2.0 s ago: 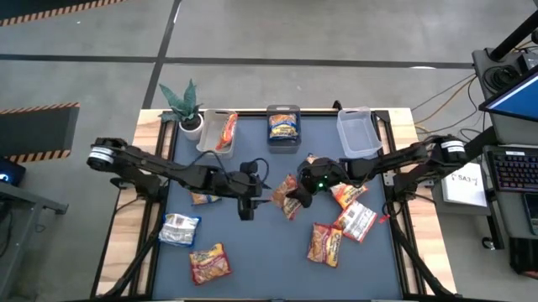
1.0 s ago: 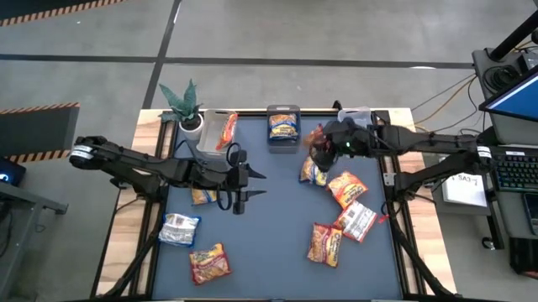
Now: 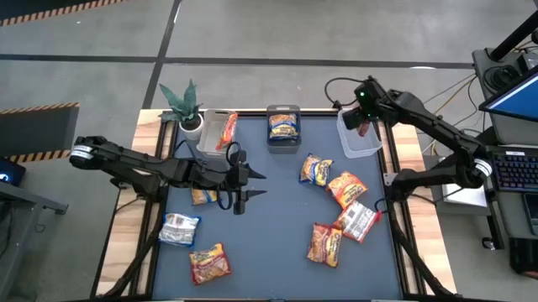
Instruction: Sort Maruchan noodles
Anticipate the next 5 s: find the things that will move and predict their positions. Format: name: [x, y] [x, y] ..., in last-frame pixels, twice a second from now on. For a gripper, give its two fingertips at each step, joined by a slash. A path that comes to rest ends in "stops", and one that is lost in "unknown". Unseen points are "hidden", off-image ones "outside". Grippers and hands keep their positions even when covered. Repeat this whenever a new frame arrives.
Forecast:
red and yellow noodle packet: [366, 121] [367, 122] [362, 122] [358, 123] [355, 124] [353, 125] [351, 127] [350, 127] [352, 128] [357, 128] [357, 128]
robot's right gripper: [357, 113]/[365, 110] [361, 113]/[369, 110] [360, 115]/[368, 112] [354, 113]/[362, 111] [345, 120]/[352, 118] [342, 123]/[350, 120] [341, 123]/[349, 119] [340, 123]/[349, 120] [338, 120]/[352, 115] [336, 110]/[351, 105] [332, 122]/[344, 113]

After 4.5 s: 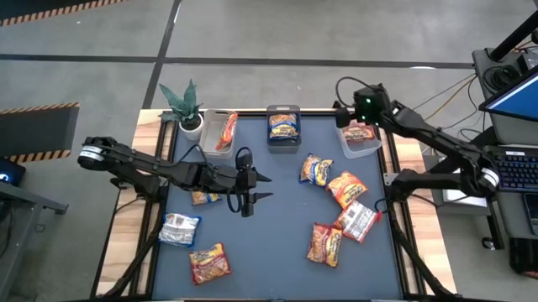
robot's left gripper: [272, 182]/[272, 193] [275, 182]/[276, 193] [278, 184]/[279, 195] [278, 184]/[279, 195] [275, 186]/[276, 196] [262, 190]/[264, 200] [260, 191]/[262, 200] [261, 190]/[263, 200] [253, 191]/[257, 200] [233, 199]/[239, 206] [206, 186]/[214, 190]
robot's right gripper: [336, 110]/[351, 105] [332, 122]/[344, 113] [322, 135]/[331, 123] [322, 134]/[331, 122] [321, 140]/[329, 128] [315, 161]/[320, 148] [307, 173]/[314, 161] stops

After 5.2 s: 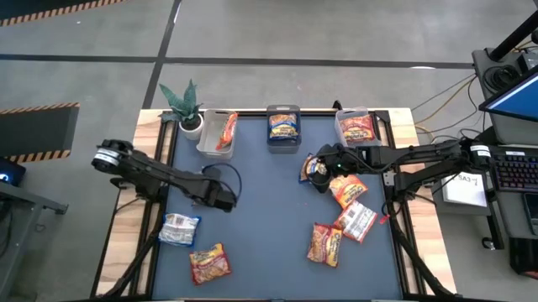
blue and yellow noodle packet: [205, 190] hidden hidden [251, 191] [265, 197] [265, 198] [264, 198] stops
robot's left gripper: [205, 185]/[213, 188] [206, 184]/[213, 187] [215, 187]/[215, 187] [257, 198]/[257, 198] [263, 199]/[263, 200] [259, 193]/[263, 203] [255, 190]/[257, 201] [250, 193]/[253, 204] [252, 200]/[253, 208] [251, 203]/[251, 205] [253, 209]/[253, 209]
robot's right gripper: [307, 175]/[316, 163] [307, 175]/[316, 162] [307, 175]/[316, 162] [307, 175]/[316, 162] [306, 174]/[314, 161] [306, 174]/[314, 162] [306, 174]/[314, 162] [300, 178]/[307, 166] [288, 189]/[292, 178] [278, 198]/[284, 186] [273, 196]/[279, 185]

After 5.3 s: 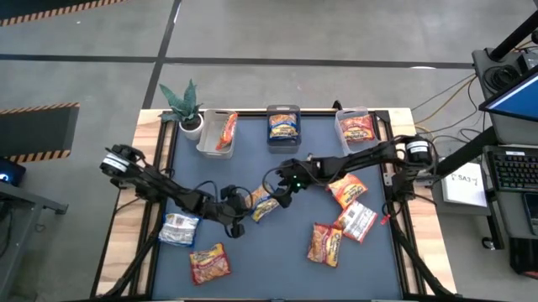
robot's left gripper: [252, 212]/[252, 212] [251, 213]/[251, 213] [251, 213]/[251, 213] [251, 212]/[252, 213] [249, 207]/[250, 214] [248, 198]/[248, 205] [243, 179]/[245, 187] [248, 203]/[249, 210] [247, 210]/[247, 212] stops
robot's right gripper: [271, 197]/[277, 186] [264, 199]/[269, 188] [259, 205]/[263, 194] [260, 204]/[262, 196] [260, 200]/[261, 195] [262, 193]/[263, 187] [275, 165]/[278, 157] [279, 179]/[284, 172] [266, 196]/[273, 186] [257, 203]/[262, 191] [256, 203]/[258, 196]

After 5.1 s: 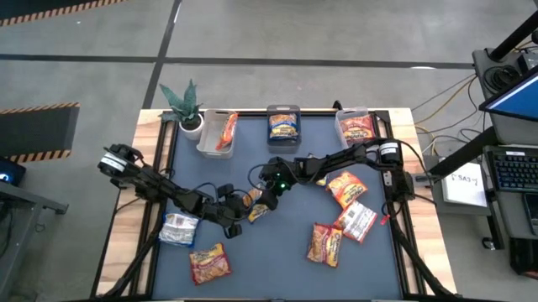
blue and yellow noodle packet: [257, 203] [256, 203] [255, 187] [271, 142] [281, 129] stops
robot's left gripper: [248, 208]/[248, 210] [246, 202]/[247, 211] [240, 181]/[242, 191] [235, 170]/[238, 180] [235, 170]/[238, 180] [235, 171]/[238, 180] [235, 177]/[238, 186] [239, 228]/[237, 236] [213, 241]/[211, 255] [215, 247]/[214, 260] [217, 249]/[216, 259]
robot's right gripper: [256, 203]/[258, 197] [256, 202]/[258, 198] [257, 189]/[258, 185] [274, 135]/[276, 129] [282, 124]/[282, 118] [278, 124]/[279, 118] [277, 150]/[277, 143] [285, 178]/[285, 171] stops

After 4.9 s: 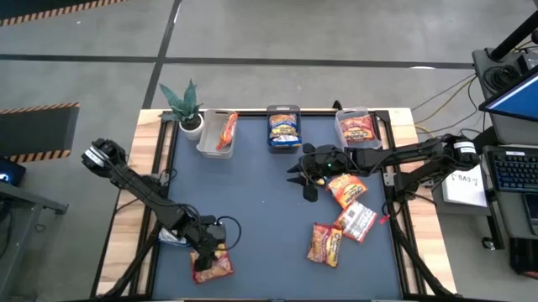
red and yellow noodle packet: [211, 263] [209, 261] [216, 250] [224, 239] [226, 237] [232, 221] [238, 206] stops
robot's left gripper: [217, 248]/[216, 260] [217, 251]/[217, 254] [226, 239]/[226, 241] [240, 204]/[241, 206] [222, 244]/[222, 246] [238, 214]/[238, 216] [231, 214]/[231, 216] [225, 211]/[225, 213] stops
robot's right gripper: [287, 180]/[287, 174] [287, 180]/[287, 173] [287, 180]/[287, 174] [286, 183]/[286, 176] [280, 190]/[280, 184] [276, 189]/[276, 183] [270, 185]/[272, 180] [252, 190]/[257, 181] [240, 201]/[246, 190] [237, 212]/[241, 201] [236, 211]/[239, 202]

